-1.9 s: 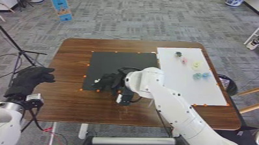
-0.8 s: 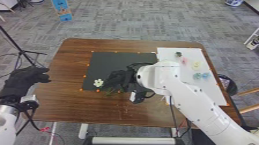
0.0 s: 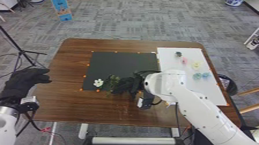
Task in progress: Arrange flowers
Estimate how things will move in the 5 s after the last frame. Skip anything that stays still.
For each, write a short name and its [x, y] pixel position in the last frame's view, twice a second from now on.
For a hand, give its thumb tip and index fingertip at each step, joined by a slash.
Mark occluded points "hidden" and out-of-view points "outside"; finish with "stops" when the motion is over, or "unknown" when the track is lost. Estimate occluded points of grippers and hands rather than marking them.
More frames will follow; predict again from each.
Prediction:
left hand: [52, 81]/[50, 70] [53, 83]/[52, 71] [54, 83]/[52, 72] [54, 84]/[52, 73] [47, 79]/[45, 70] [40, 73]/[39, 67] [41, 73]/[40, 67] [42, 73]/[41, 67] [42, 69]/[40, 64] [44, 66]/[42, 60] [50, 62]/[48, 57]
right hand: [114, 93]/[112, 91] [121, 91]/[119, 86] [122, 84]/[117, 80] [122, 77]/[116, 74] [138, 65]/[133, 63] [151, 57]/[145, 54] [130, 64]/[124, 63] [110, 71]/[104, 72] [106, 77]/[101, 77] [105, 82]/[101, 80] [103, 86]/[99, 84]

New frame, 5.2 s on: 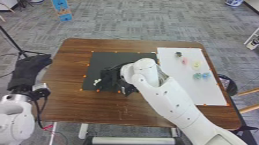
round teal flower: [197, 76] [197, 76] [197, 76] [197, 76] [197, 76] [197, 76] [197, 76] [197, 76] [197, 76] [195, 77] [192, 76]
left hand: [52, 61]/[51, 56] [61, 56]/[60, 51] [55, 49]/[55, 43] [56, 81]/[56, 74] [54, 82]/[54, 75] [52, 83]/[52, 77] [51, 82]/[51, 76] [51, 82]/[51, 76] [52, 81]/[52, 75] stops
right hand: [102, 88]/[98, 85] [102, 88]/[97, 85] [100, 87]/[93, 85] [100, 84]/[93, 83] [138, 74]/[137, 70] [177, 64]/[181, 57] [193, 70]/[198, 62] [197, 77]/[201, 68] [197, 81]/[199, 71] [195, 80]/[197, 73] [193, 77]/[196, 72]

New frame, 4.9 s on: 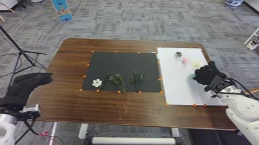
round teal flower: [192, 77] [190, 73] [191, 73] [191, 73] [191, 72] [190, 72] [189, 72] [189, 73] [189, 73] [189, 73] hidden
right hand: [193, 78]/[196, 73] [192, 71]/[195, 66] [190, 73]/[194, 67] [189, 76]/[193, 67] [187, 76]/[191, 67] [187, 74]/[189, 67] [186, 74]/[187, 66] [184, 75]/[188, 64] [183, 77]/[187, 65] [183, 77]/[185, 68] [181, 69]/[182, 63]

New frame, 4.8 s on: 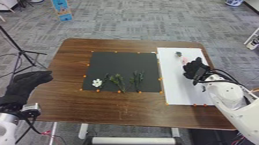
round teal flower: hidden hidden [133, 51] [126, 54] [116, 59] [111, 64] [104, 67] [101, 67] stops
left hand: [53, 78]/[52, 71] [51, 79]/[50, 72] [48, 79]/[47, 73] [50, 78]/[49, 71] [55, 75]/[54, 68] [56, 73]/[55, 67] [55, 73]/[55, 66] [52, 72]/[52, 66] [53, 72]/[53, 66] stops
right hand: [183, 74]/[184, 68] [177, 62]/[179, 55] [145, 53]/[148, 49] [125, 53]/[129, 50] [114, 58]/[118, 56] [109, 62]/[113, 62] [102, 66]/[107, 65] [99, 66]/[103, 64] [100, 66]/[104, 63] [102, 66]/[104, 61] [103, 63]/[104, 56]

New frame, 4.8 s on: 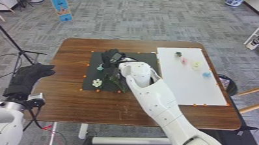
small blue flower: [207, 75] [207, 75] [207, 75] [207, 75] [207, 75] [207, 75] [207, 75] [207, 75] [206, 75] [205, 75] [203, 72]
left hand: [55, 72]/[54, 66] [54, 73]/[54, 66] [53, 74]/[52, 67] [50, 75]/[49, 69] [46, 77]/[46, 70] [47, 78]/[47, 71] [49, 78]/[48, 71] [49, 78]/[48, 71] [50, 78]/[49, 71] stops
right hand: [103, 66]/[103, 60] [103, 58]/[106, 51] [117, 54]/[122, 47] [151, 58]/[157, 49] [185, 62]/[191, 52] [202, 74]/[207, 64] [207, 79]/[212, 70] [206, 79]/[210, 70] [205, 77]/[209, 70] [204, 76]/[207, 70] [202, 74]/[206, 69]

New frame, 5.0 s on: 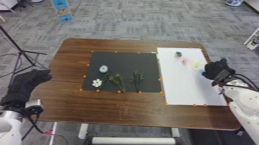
small blue flower: [203, 72] [185, 64] [164, 57] [133, 59] [120, 61] [115, 61] [114, 65] [115, 70] [116, 75] stops
left hand: [52, 77]/[51, 70] [47, 76]/[46, 69] [44, 75]/[42, 68] [46, 74]/[44, 67] [49, 72]/[47, 64] [49, 70]/[48, 63] [48, 70]/[47, 63] [48, 70]/[47, 64] [48, 71]/[47, 64] [51, 73]/[50, 66] [52, 74]/[51, 67]
right hand: [202, 74]/[206, 69] [185, 66]/[188, 61] [164, 60]/[168, 54] [134, 61]/[137, 55] [120, 63]/[121, 57] [115, 63]/[114, 56] [115, 65]/[113, 58] [117, 69]/[114, 61] [119, 71]/[115, 63] [125, 66]/[122, 57] [144, 62]/[145, 47]

